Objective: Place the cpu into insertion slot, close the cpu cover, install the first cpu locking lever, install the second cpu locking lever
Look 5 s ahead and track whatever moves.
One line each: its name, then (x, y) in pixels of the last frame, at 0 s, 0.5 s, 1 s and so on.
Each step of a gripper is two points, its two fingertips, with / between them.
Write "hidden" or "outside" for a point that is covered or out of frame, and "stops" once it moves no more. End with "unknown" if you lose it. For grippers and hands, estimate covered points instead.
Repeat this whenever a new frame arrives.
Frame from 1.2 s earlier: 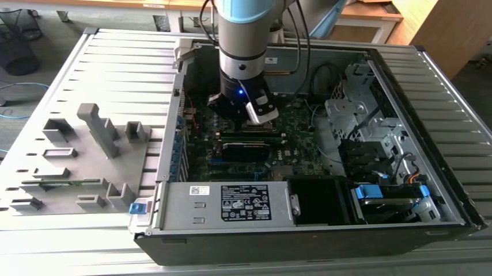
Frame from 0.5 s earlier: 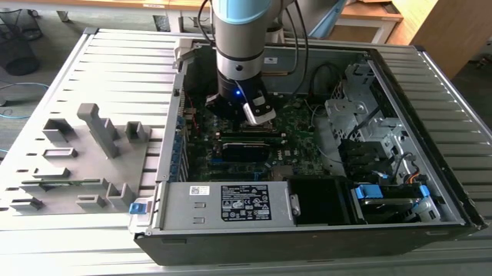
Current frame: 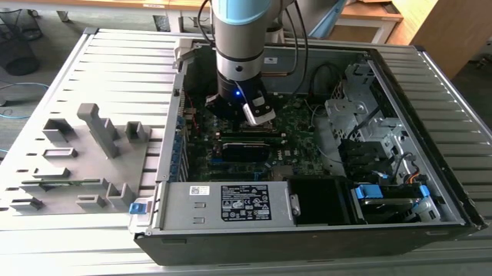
gripper: (238, 129)/(238, 129) (238, 130)/(238, 130) (238, 130)/(238, 130) (238, 130)/(237, 130) (238, 130)/(237, 130) (238, 129)/(237, 129) (238, 127)/(238, 127) (238, 123)/(238, 123) (238, 118)/(238, 118) stops

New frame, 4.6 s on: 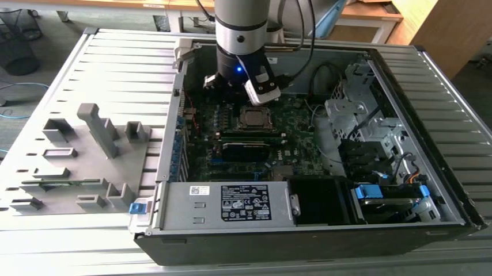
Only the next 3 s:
gripper: (239, 115)/(238, 115) (239, 115)/(239, 115) (243, 114)/(243, 114) (251, 112)/(250, 112) (258, 111)/(257, 111) stops

